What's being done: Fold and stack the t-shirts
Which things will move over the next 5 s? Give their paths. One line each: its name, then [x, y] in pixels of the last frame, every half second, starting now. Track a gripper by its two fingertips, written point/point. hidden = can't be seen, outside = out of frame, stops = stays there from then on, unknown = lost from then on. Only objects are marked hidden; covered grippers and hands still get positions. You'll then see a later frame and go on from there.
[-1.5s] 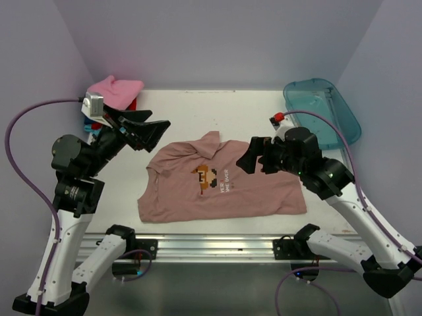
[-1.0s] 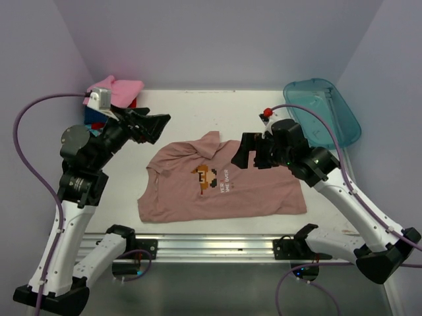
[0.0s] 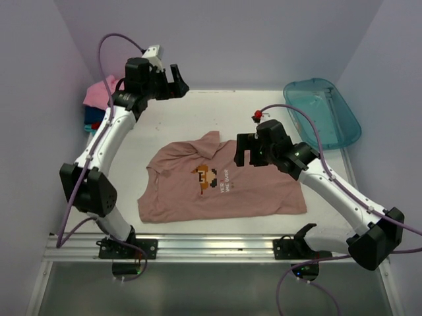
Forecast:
robot's left gripper: [168, 90]/[188, 88] [198, 122]/[217, 125] [192, 132]/[210, 137] [203, 141]/[216, 146] [208, 143]/[208, 143] [180, 117]/[196, 119] [205, 133]/[218, 139] [200, 130]/[214, 137] [203, 136]/[211, 140] [200, 132]/[200, 132] [175, 108]/[175, 108]
robot's right gripper: [235, 159]/[258, 157] [239, 166]/[262, 164] stops

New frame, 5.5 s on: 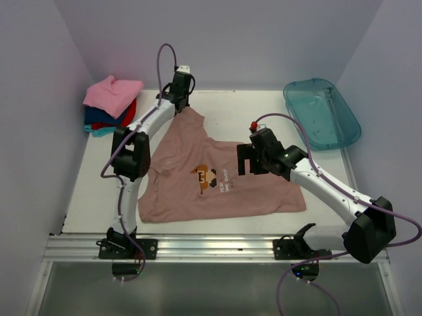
robot's left gripper: [179, 101]/[179, 101] [168, 92]/[188, 93] [157, 104]/[167, 100] [172, 118]/[179, 115] [181, 115]/[189, 113] [190, 114]/[198, 114] [182, 116]/[193, 117] [179, 112]/[191, 113] [181, 110]/[192, 111] [184, 111]/[192, 112] [186, 113]/[186, 113]

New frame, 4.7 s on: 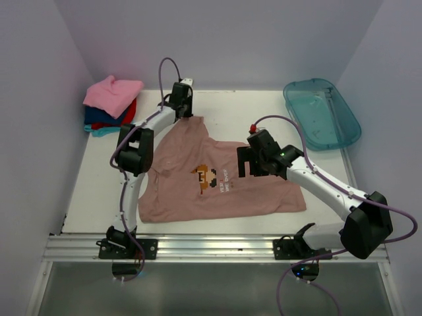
robot's left gripper: [187, 112]/[190, 112] [180, 111]/[180, 111] [168, 110]/[168, 110] [157, 118]/[157, 118] [155, 130]/[155, 130] [156, 134]/[156, 134] [157, 135]/[157, 135] [158, 140]/[158, 140] stops
robot's right gripper: [241, 173]/[263, 171] [260, 158]/[284, 161] [263, 137]/[283, 143] [270, 136]/[285, 140] [267, 146]/[276, 149] [268, 153]/[281, 157] [273, 163]/[287, 167] [278, 161]/[278, 161] [279, 133]/[279, 133] [274, 168]/[282, 170] [271, 153]/[285, 156]

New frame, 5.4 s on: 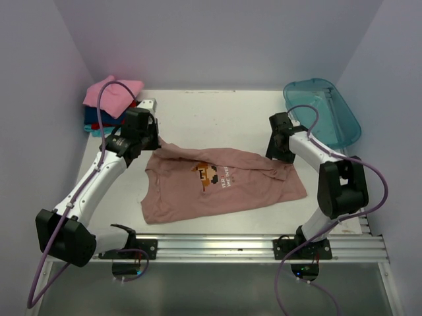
dusty pink printed t-shirt: [216, 182] [216, 182] [216, 182] [216, 182] [216, 182] [216, 182] [216, 181] [218, 179] [220, 176] [219, 164] [217, 161]
robot's left gripper: [158, 141]/[158, 141] [158, 141]/[158, 141] [158, 141]/[158, 141] [158, 142]/[158, 142] [157, 143]/[157, 143] [157, 143]/[157, 143] [157, 143]/[157, 143] [158, 143]/[158, 143] [148, 135]/[148, 135] [145, 116]/[145, 116] [148, 112]/[148, 112]
robot's right gripper: [273, 158]/[285, 162] [277, 168]/[284, 170] [281, 167]/[282, 168] [283, 159]/[285, 159] [281, 164]/[289, 166] [283, 171]/[288, 173] [284, 171]/[285, 171] [287, 155]/[287, 155] [284, 130]/[284, 130] [285, 111]/[285, 111] [281, 113]/[281, 113]

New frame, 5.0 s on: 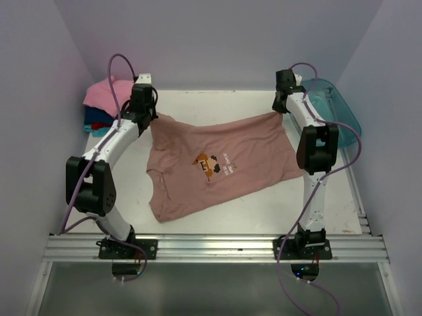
dusty pink printed t-shirt: [217, 161] [217, 168] [220, 173] [220, 174] [220, 175] [220, 175] [220, 174] [218, 174] [211, 178] [208, 180] [208, 180]
robot's left gripper: [148, 111]/[148, 111] [148, 139]/[148, 139] [154, 158]/[154, 158] [153, 170]/[153, 170] [142, 179]/[164, 173] [163, 169]/[163, 169] [164, 180]/[164, 180] [164, 149]/[164, 149] [175, 120]/[175, 120] [152, 97]/[152, 97] [160, 145]/[160, 145]
robot's right gripper: [281, 111]/[281, 111] [287, 131]/[287, 131] [291, 135]/[291, 135] [292, 141]/[292, 141] [285, 137]/[300, 141] [282, 139]/[282, 139] [277, 150]/[277, 150] [265, 169]/[265, 169] [257, 209]/[257, 209] [258, 213]/[258, 213] [249, 188]/[249, 188]

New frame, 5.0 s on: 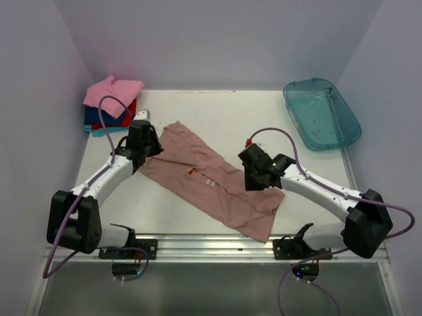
dusty pink printed t-shirt: [208, 180] [210, 180] [218, 176] [219, 171] [217, 168] stops
robot's left gripper: [160, 145]/[160, 145] [166, 157]/[166, 157] [177, 146]/[177, 146] [197, 126]/[197, 126] [207, 120]/[207, 120] [209, 117]/[209, 117] [181, 97]/[199, 95] [157, 140]/[177, 139] [153, 152]/[174, 151] [154, 155]/[174, 154] [154, 158]/[174, 157]
robot's right gripper: [249, 188]/[249, 188] [255, 197]/[255, 197] [254, 199]/[254, 199] [248, 203]/[248, 203] [230, 208]/[230, 208] [221, 213]/[221, 213] [198, 160]/[221, 154] [222, 114]/[236, 116] [225, 109]/[232, 111] [222, 115]/[226, 117] [222, 120]/[227, 122]

